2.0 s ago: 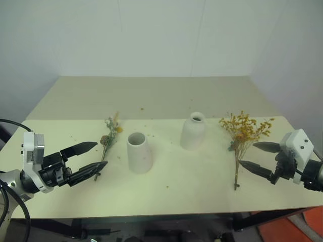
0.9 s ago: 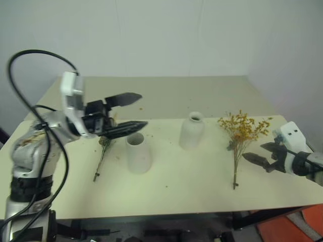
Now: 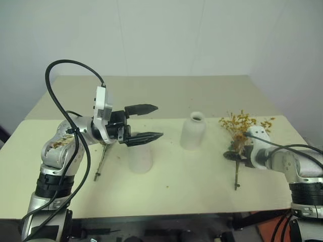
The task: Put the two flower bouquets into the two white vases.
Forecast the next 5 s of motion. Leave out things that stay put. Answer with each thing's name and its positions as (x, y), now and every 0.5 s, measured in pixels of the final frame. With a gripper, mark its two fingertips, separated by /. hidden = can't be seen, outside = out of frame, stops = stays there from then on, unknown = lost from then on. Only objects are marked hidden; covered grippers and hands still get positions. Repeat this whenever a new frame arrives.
yellow dried flower bouquet: (242, 140) (237, 140) (261, 81) (249, 66) (237, 52) (220, 57) (211, 74) (215, 93) (206, 96) (209, 98) (212, 99)
left gripper: (158, 108)/(164, 134) (150, 108)/(155, 134) (147, 105)/(153, 131) (144, 106)/(151, 131) (141, 107)/(149, 131) (140, 107)/(147, 131) (139, 108)/(146, 132) (139, 108)/(146, 132) (129, 104)/(138, 125) (79, 84)/(99, 91) (70, 125)/(77, 125)
right gripper: (230, 155)/(223, 154) (236, 152)/(235, 153) (260, 100)/(256, 101) (238, 88)/(235, 89) (216, 76)/(213, 76) (201, 82)/(196, 82) (201, 93)/(189, 94) (213, 100)/(190, 106) (211, 106)/(192, 121) (219, 128)/(208, 151) (203, 125)/(200, 153)

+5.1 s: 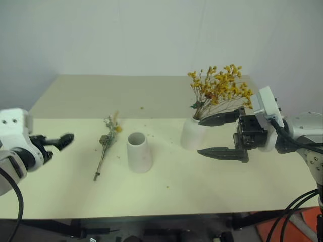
mixed bouquet with pine cone: (107, 142) (112, 140) (112, 140) (112, 140) (111, 131) (100, 90) (100, 52) (114, 58) (127, 71) (135, 92) (139, 104)
left gripper: (71, 136)/(74, 135) (104, 145)/(107, 143) (117, 147)/(120, 146) (115, 148)/(118, 147) (106, 136)/(108, 137) (103, 100)/(105, 100) (110, 62)/(113, 62) (126, 76)/(128, 77) (136, 97)/(139, 98) (140, 116)/(144, 120) (134, 121)/(140, 135)
right gripper: (198, 124)/(197, 152) (195, 125)/(194, 151) (199, 125)/(197, 150) (202, 124)/(197, 149) (203, 124)/(198, 148) (205, 127)/(198, 150) (205, 131)/(195, 154) (206, 132)/(196, 154) (208, 132)/(197, 153) (209, 132)/(198, 153) (210, 131)/(199, 152)

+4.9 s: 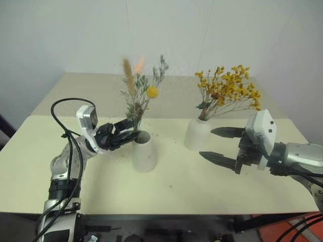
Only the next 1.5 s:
mixed bouquet with pine cone: (139, 102) (139, 111) (144, 117) (141, 117)
left gripper: (134, 120)/(141, 132) (132, 127)/(136, 145) (92, 130)/(98, 151) (74, 131)/(83, 151)
right gripper: (210, 131)/(199, 152) (210, 129)/(199, 149) (227, 133)/(215, 152) (259, 146)/(247, 167)

